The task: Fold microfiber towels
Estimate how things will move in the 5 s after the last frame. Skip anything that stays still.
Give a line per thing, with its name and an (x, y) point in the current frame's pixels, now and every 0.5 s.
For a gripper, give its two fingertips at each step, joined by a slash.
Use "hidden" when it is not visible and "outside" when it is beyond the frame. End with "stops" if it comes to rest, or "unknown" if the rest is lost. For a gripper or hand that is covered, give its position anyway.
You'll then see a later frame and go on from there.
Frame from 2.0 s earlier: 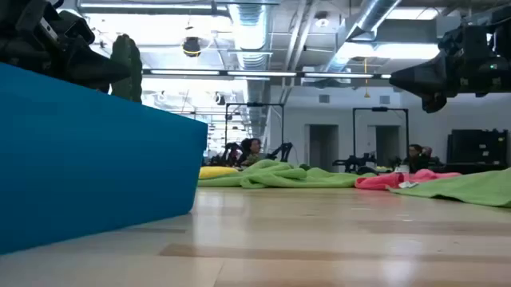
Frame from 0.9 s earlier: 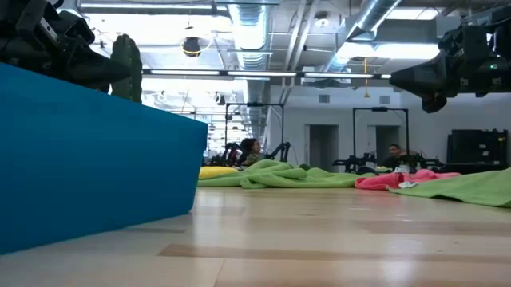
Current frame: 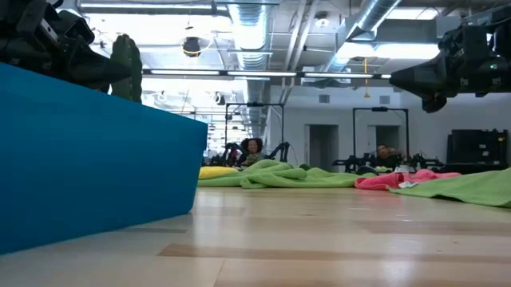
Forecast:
robot's left gripper: (132, 74)/(132, 74) (140, 74)/(140, 74) (139, 32)/(139, 32) (163, 32)/(163, 24) (185, 46)/(187, 40) (178, 52)/(180, 47) (178, 54)/(179, 49) (185, 117)/(187, 118) (185, 161)/(185, 164) (184, 179)/(183, 184) (192, 172)/(192, 172)
robot's right gripper: (391, 78)/(388, 83) (392, 58)/(390, 64) (397, 33)/(394, 42) (357, 51)/(359, 65) (297, 92)/(302, 96) (285, 146)/(291, 147) (287, 152)/(292, 153) (289, 138)/(294, 139) (293, 132)/(298, 134) stops

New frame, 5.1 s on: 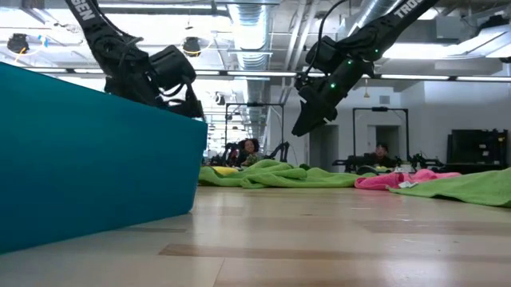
green microfiber towel: (240, 174) (238, 167) (237, 160) (237, 160) (236, 161) (235, 161) (235, 162) (233, 160) (234, 156) (239, 146) (250, 116)
robot's left gripper: (194, 169)/(194, 169) (203, 144)/(203, 144) (206, 121)/(206, 121) (200, 123)/(200, 123) (198, 122)/(198, 122) (199, 122)/(199, 122) (199, 122)/(198, 122) (198, 122)/(198, 122) (191, 128)/(189, 129) (192, 125)/(192, 125) (202, 63)/(202, 63)
robot's right gripper: (293, 134)/(297, 136) (284, 130)/(284, 130) (267, 116)/(265, 113) (252, 139)/(248, 133) (246, 154)/(240, 147) (246, 154)/(239, 147) (243, 157)/(238, 152) (243, 152)/(243, 151) (244, 118)/(244, 118) (254, 98)/(254, 97) (281, 61)/(281, 61)

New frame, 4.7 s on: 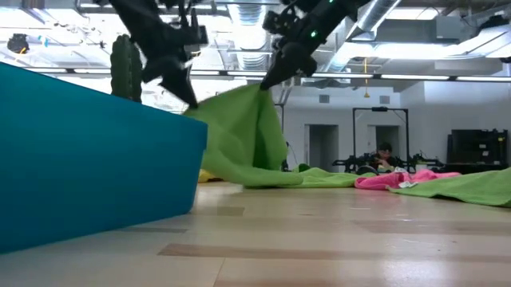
green microfiber towel: (241, 139) (255, 100) (343, 120) (306, 127) (310, 130) (310, 130) (310, 130) (310, 130) (307, 128) (288, 118) (266, 104)
robot's left gripper: (196, 105)/(196, 105) (199, 43)/(199, 43) (220, 27)/(220, 27) (248, 69)/(250, 67) (272, 91)/(281, 93) (276, 101)/(288, 108) (272, 122)/(283, 137) (273, 135)/(283, 153) (272, 128)/(273, 130) (243, 73)/(243, 73) (210, 42)/(210, 42)
robot's right gripper: (265, 87)/(265, 87) (294, 42)/(294, 42) (306, 26)/(306, 26) (306, 31)/(306, 31) (305, 39)/(305, 39) (305, 40)/(305, 40) (304, 39)/(304, 39) (304, 39)/(304, 39) (306, 41)/(306, 40) (319, 52)/(319, 52) (321, 47)/(321, 47)

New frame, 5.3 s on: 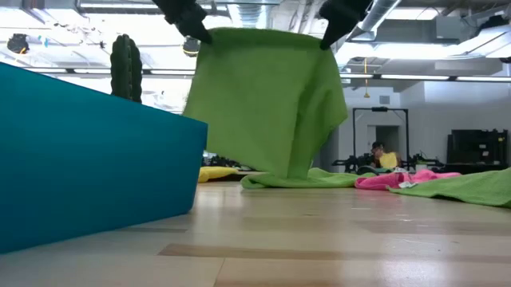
green microfiber towel: (267, 96) (274, 84) (276, 120) (270, 131) (263, 141) (256, 151) (256, 152) (252, 152) (250, 150) stops
robot's left gripper: (213, 42)/(213, 42) (219, 28)/(219, 28) (208, 65)/(208, 65) (225, 68)/(225, 68) (239, 70)/(239, 70) (240, 73)/(240, 73) (240, 71)/(240, 71) (234, 72)/(234, 72) (228, 75)/(228, 75) stops
robot's right gripper: (324, 49)/(324, 49) (330, 44)/(330, 43) (337, 71)/(337, 70) (297, 40)/(299, 41) (250, 54)/(257, 47) (231, 59)/(243, 50) (241, 61)/(250, 53) (241, 71)/(248, 63) (245, 74)/(250, 67) (230, 62)/(233, 56) (230, 56)/(231, 54)

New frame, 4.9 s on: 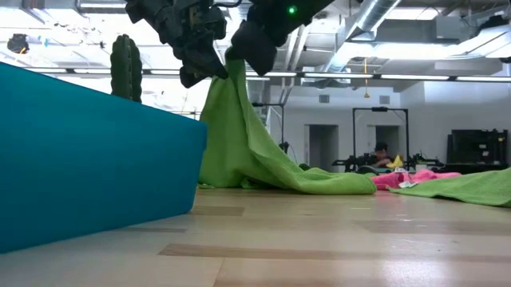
green microfiber towel: (247, 148) (248, 147) (264, 146) (273, 151) (275, 154) (275, 154) (273, 155) (280, 133) (266, 97) (252, 94) (258, 82)
robot's left gripper: (226, 78)/(226, 78) (227, 77)/(227, 77) (228, 90)/(228, 86) (220, 122)/(222, 120) (221, 142)/(225, 147) (220, 154)/(225, 162) (216, 160)/(222, 168) (218, 125)/(218, 125) (202, 17)/(202, 17) (206, 25)/(206, 25) (212, 23)/(212, 23)
robot's right gripper: (230, 58)/(232, 54) (230, 50)/(231, 50) (273, 45)/(273, 45) (285, 68)/(286, 67) (283, 74)/(283, 74) (283, 76)/(283, 75) (284, 77)/(285, 77) (291, 48)/(291, 48) outside (306, 3)/(306, 3) (310, 15)/(310, 15)

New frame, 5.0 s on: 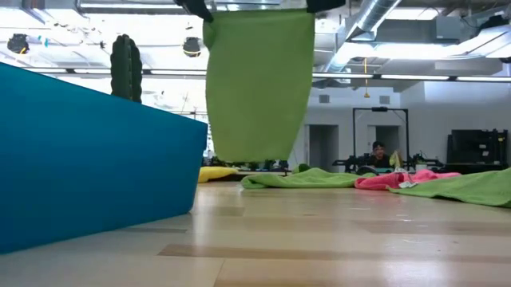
green microfiber towel: (258, 82) (259, 109) (244, 123) (243, 126) (258, 98) (258, 67) (255, 81) (278, 83) (277, 90) (264, 114) (265, 125)
robot's left gripper: (212, 23)/(212, 23) (187, 68)/(187, 68) (144, 78)/(144, 78) (122, 92)/(122, 92) (210, 4)/(210, 4) outside (214, 4)/(214, 4) (227, 15)/(227, 15) (222, 30)/(222, 30) (182, 78)/(182, 78) (162, 107)/(162, 107)
robot's right gripper: (310, 15)/(310, 15) (324, 51)/(325, 51) (335, 74)/(336, 74) (341, 84)/(342, 85) (336, 17)/(338, 16) outside (324, 8)/(324, 8) (331, 14)/(332, 14) (342, 29)/(342, 28) (354, 48)/(355, 48) (366, 51)/(366, 53)

